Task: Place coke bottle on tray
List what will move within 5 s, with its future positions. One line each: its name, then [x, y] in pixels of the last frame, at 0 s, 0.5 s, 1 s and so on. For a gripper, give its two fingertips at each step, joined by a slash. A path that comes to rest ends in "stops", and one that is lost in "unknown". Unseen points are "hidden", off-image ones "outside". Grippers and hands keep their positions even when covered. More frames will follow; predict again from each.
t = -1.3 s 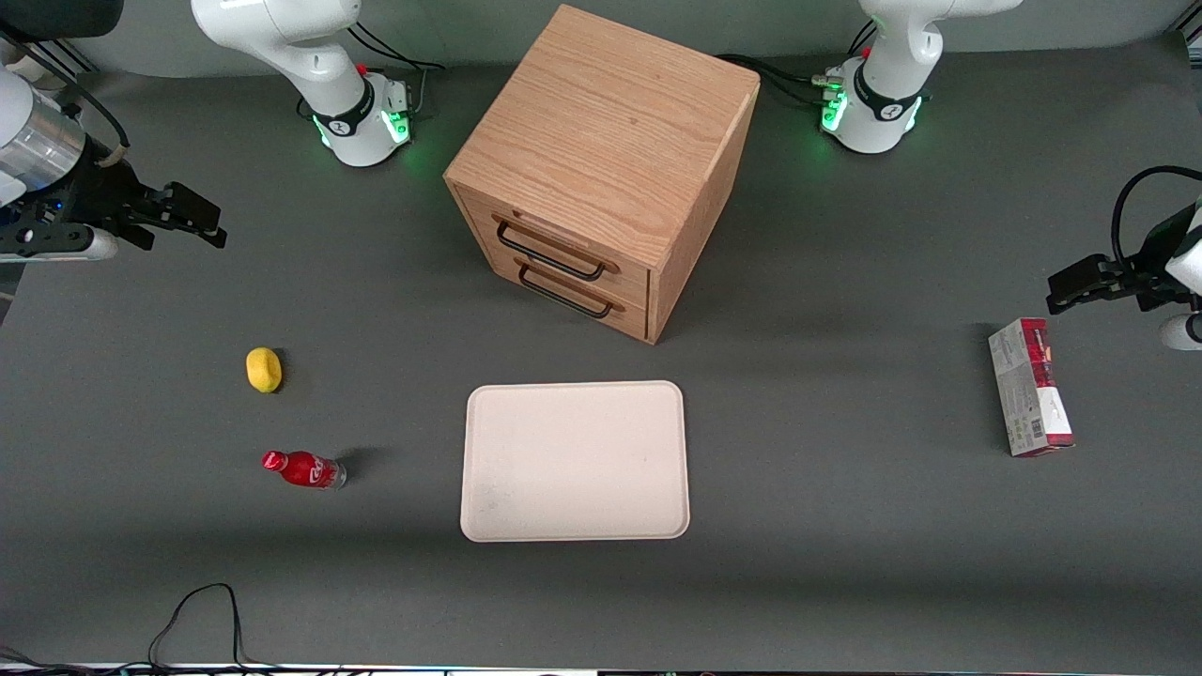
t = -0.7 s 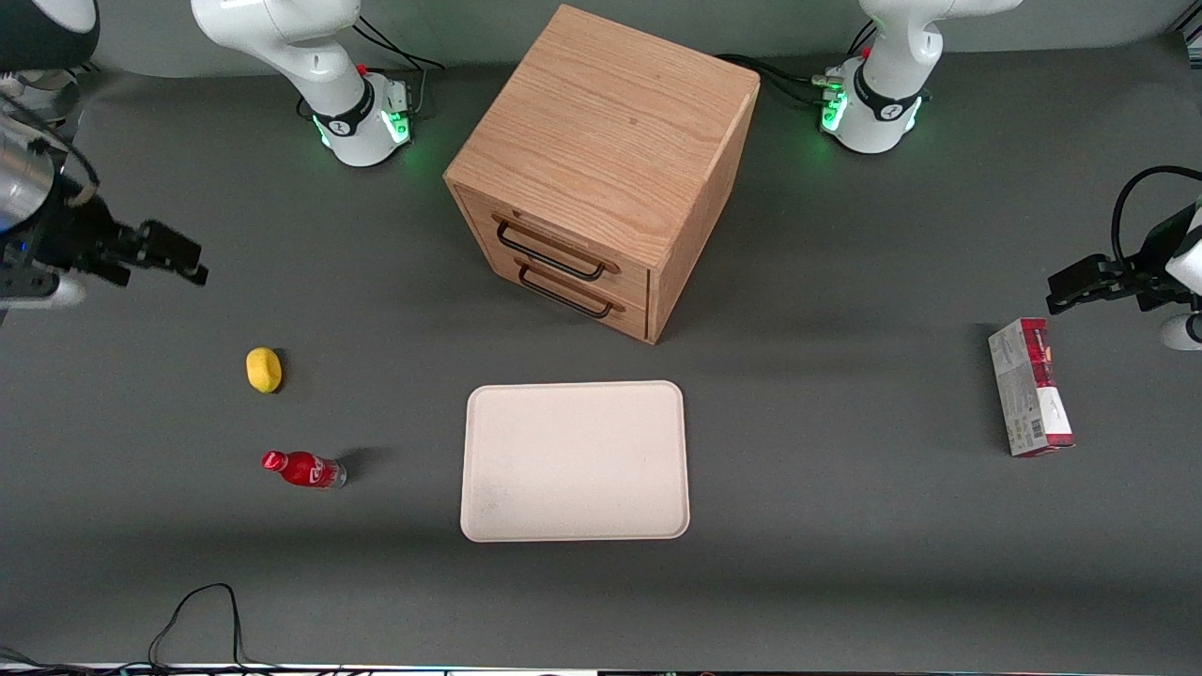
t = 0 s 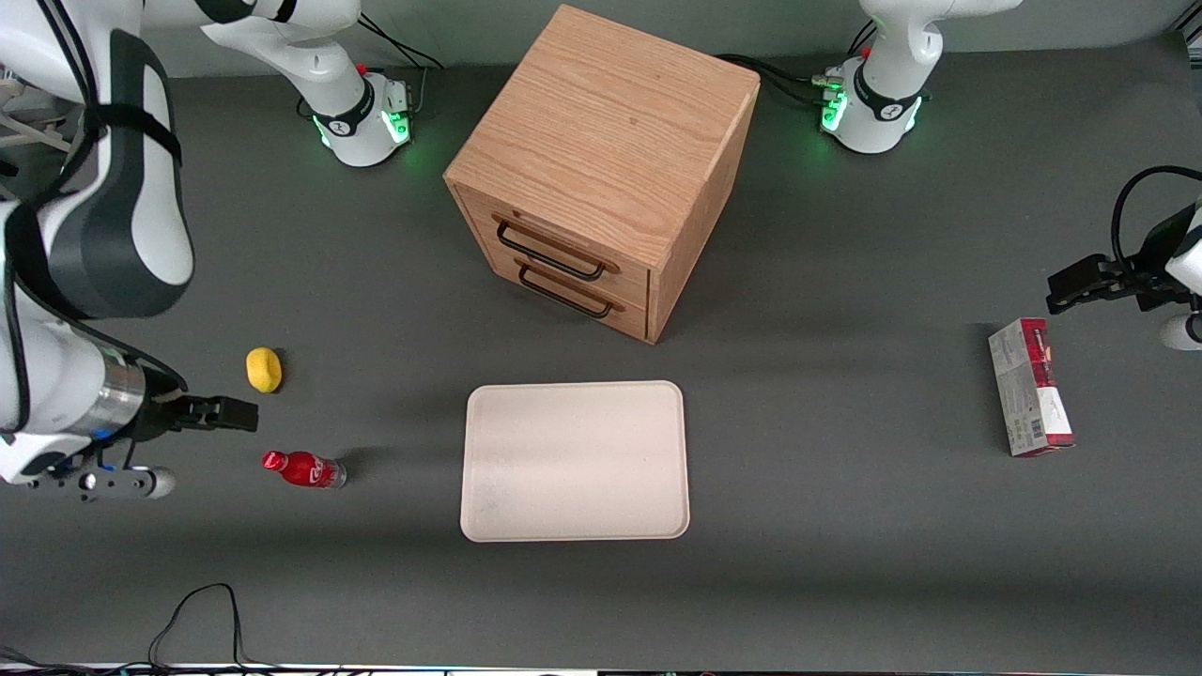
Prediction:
red coke bottle: [306, 469] [306, 469] [306, 469] [306, 469] [305, 470] [291, 465] [253, 423] [341, 443] [429, 464] [481, 484] [485, 496]
gripper: [185, 424]/[254, 424] [211, 461]/[273, 460] [245, 467]/[301, 467] [254, 462]/[307, 461] [275, 465]/[293, 464] [256, 462]/[276, 461] [194, 410]/[218, 407] [326, 414]/[351, 406] [415, 430]/[437, 421] [467, 484]/[487, 475] [469, 489]/[493, 479]

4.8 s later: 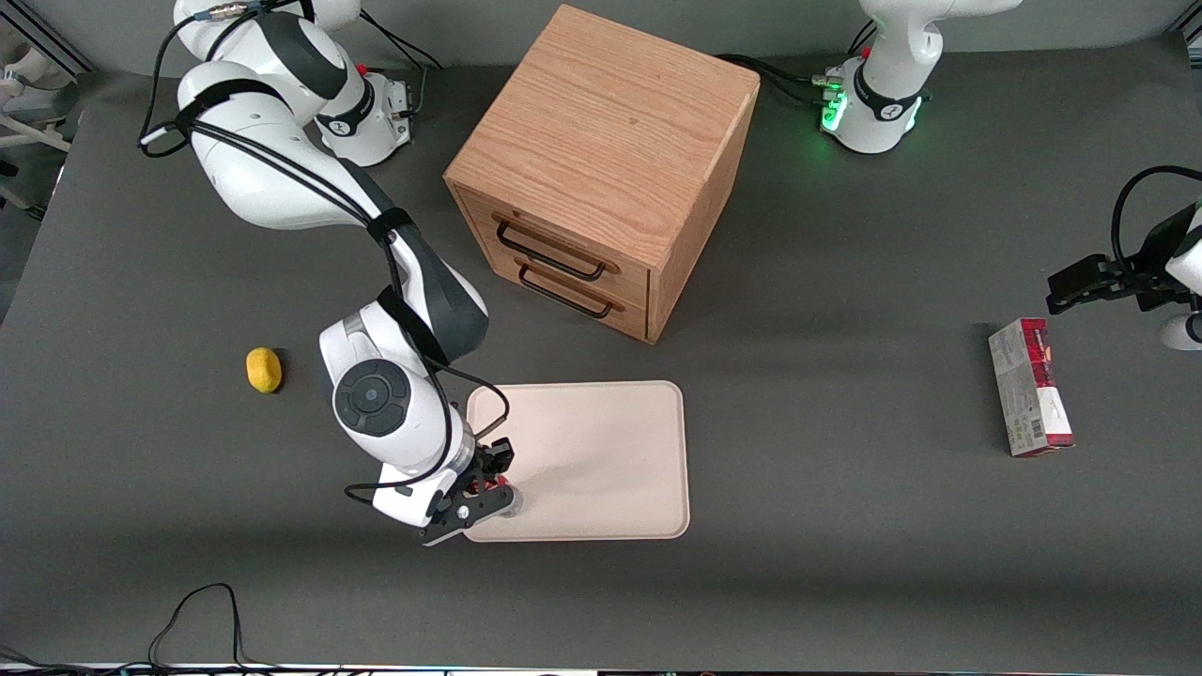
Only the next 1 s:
gripper: [474, 487]/[493, 479] [455, 493]/[503, 472] [421, 496]/[481, 473]

